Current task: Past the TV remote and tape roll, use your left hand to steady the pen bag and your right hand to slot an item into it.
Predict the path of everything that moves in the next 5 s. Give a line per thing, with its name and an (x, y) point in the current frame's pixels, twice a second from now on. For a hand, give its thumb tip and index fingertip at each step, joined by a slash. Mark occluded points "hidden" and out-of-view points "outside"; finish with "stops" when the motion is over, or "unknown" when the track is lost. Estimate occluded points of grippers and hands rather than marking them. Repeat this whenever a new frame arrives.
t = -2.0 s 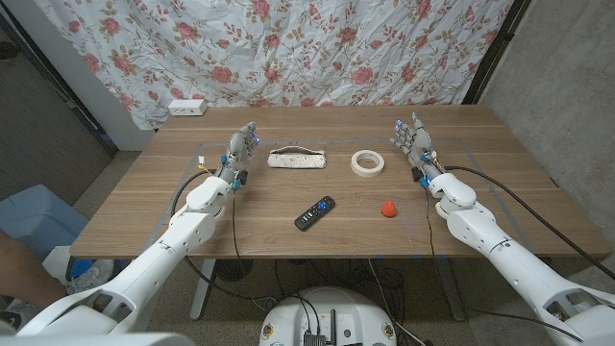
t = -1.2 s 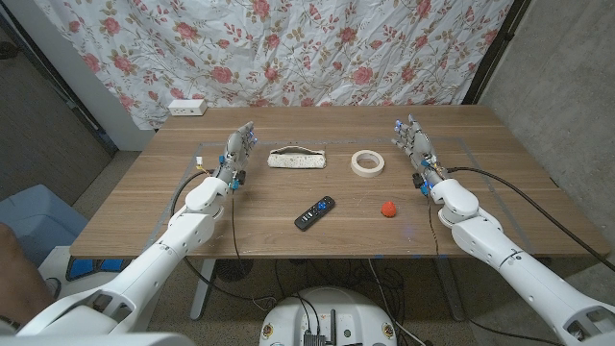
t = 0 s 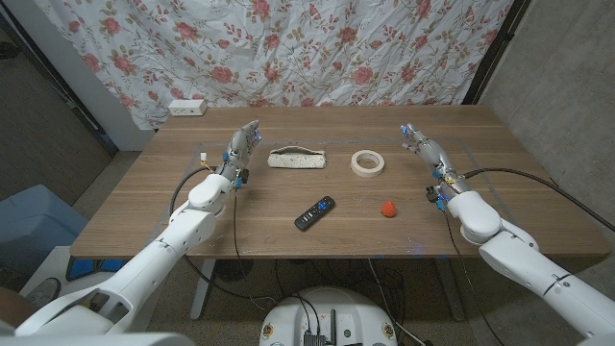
left robot hand: (257, 121)/(259, 132) (251, 121)/(254, 132) (247, 121)/(250, 133) (245, 121)/(248, 133) (244, 122)/(247, 133) (243, 122)/(246, 134) (242, 123)/(245, 135) (240, 124)/(243, 137) stops
right robot hand: (405, 145)/(404, 127) (403, 145)/(401, 130) (396, 145)/(396, 135) (390, 154)/(392, 142) (388, 169)/(391, 151) (388, 183)/(390, 160) (392, 194)/(392, 167) (394, 204)/(391, 173) (392, 211)/(388, 179) (391, 215)/(386, 185) (391, 218)/(385, 190)

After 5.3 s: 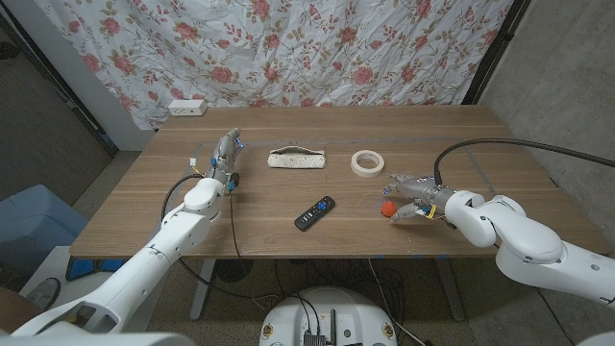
red toy strawberry: (388, 209) (388, 209) (388, 209) (388, 209) (388, 209) (388, 206) (388, 201) (388, 196) (388, 190) (387, 184) (384, 178)
left robot hand: (238, 129)/(241, 140) (239, 129)/(242, 141) (240, 129)/(243, 142) (241, 130)/(244, 142) (241, 130)/(244, 142) (242, 129)/(244, 141) (243, 128)/(244, 139) (246, 126)/(246, 136) (255, 124)/(254, 129) (265, 127)/(265, 123) (273, 133)/(273, 125)
right robot hand: (391, 220)/(384, 193) (391, 221)/(385, 198) (390, 220)/(385, 199) (389, 219)/(385, 201) (388, 218)/(385, 201) (388, 215)/(386, 198) (388, 210)/(386, 194) (388, 205)/(387, 189) (388, 199)/(387, 183) (387, 192)/(386, 177) (385, 185)/(384, 170)

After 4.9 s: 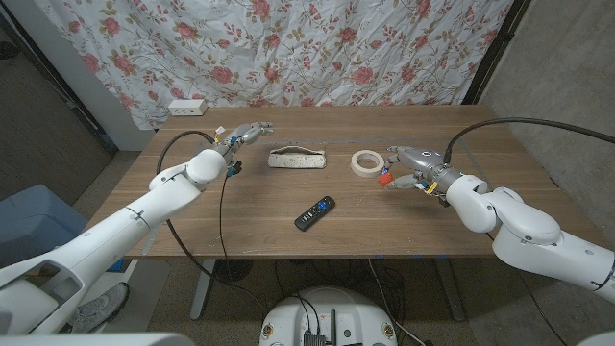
red toy strawberry: (385, 179) (382, 175) (377, 171) (372, 167) (368, 164) stops
left robot hand: (272, 132)/(272, 124) (275, 135)/(276, 128) (277, 139)/(280, 132) (279, 141)/(282, 135) (281, 143)/(283, 136) (284, 145)/(287, 136) (287, 147)/(292, 136) (290, 149)/(294, 140) (292, 152)/(295, 144) (292, 154)/(294, 147) (290, 155)/(292, 149)
right robot hand: (386, 186)/(384, 171) (383, 182)/(382, 167) (378, 177)/(377, 163) (373, 174)/(372, 159) (369, 172)/(368, 156) (367, 171)/(366, 155) stops

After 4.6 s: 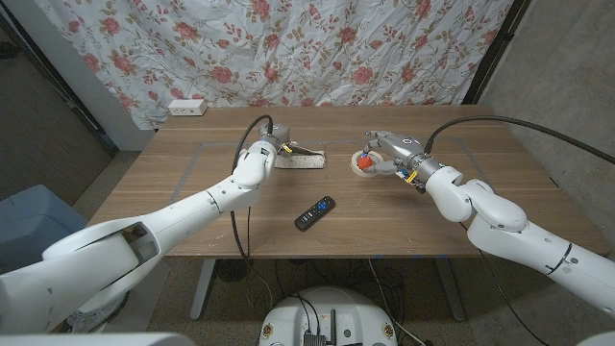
red toy strawberry: (364, 162) (364, 161) (364, 161) (361, 160) (357, 155) (352, 151) (347, 148) (342, 145) (337, 143) (330, 141) (323, 140)
right robot hand: (364, 170)/(363, 155) (364, 169)/(364, 154) (364, 169)/(364, 154) (362, 167)/(361, 152) (357, 163)/(356, 147) (352, 159)/(351, 143) (347, 156)/(347, 140) (342, 153)/(342, 138) (337, 151)/(336, 135) (330, 149)/(329, 133) (323, 147)/(322, 132)

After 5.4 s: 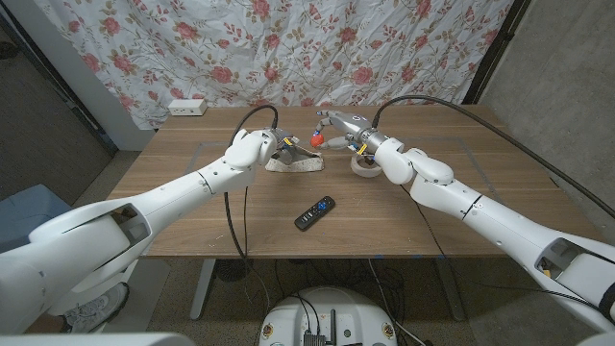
red toy strawberry: (317, 140) (311, 140) (308, 142) (306, 143) (305, 145) (304, 146) (303, 148) (303, 153) (304, 160) stops
right robot hand: (317, 147)/(316, 133) (311, 148)/(310, 133) (309, 149)/(307, 134) (307, 150)/(305, 136) (306, 152)/(304, 137) (305, 154)/(304, 139) (305, 155)/(304, 140) (304, 157)/(304, 140) stops

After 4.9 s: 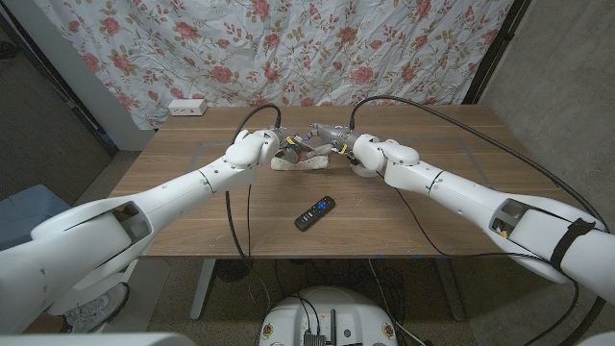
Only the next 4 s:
left robot hand: (295, 161)/(303, 147) (293, 160)/(301, 144) (291, 158)/(297, 142) (289, 156)/(293, 141) (287, 153)/(288, 138) (284, 148)/(283, 133) (281, 144)/(278, 128) (278, 141)/(273, 125) (276, 139)/(269, 125)
right robot hand: (307, 156)/(307, 138) (309, 155)/(310, 136) (312, 153)/(314, 136) (314, 152)/(317, 135) (318, 150)/(321, 133) (323, 146)/(328, 130) (331, 142)/(338, 125) (342, 138)/(351, 123) (352, 135)/(361, 123)

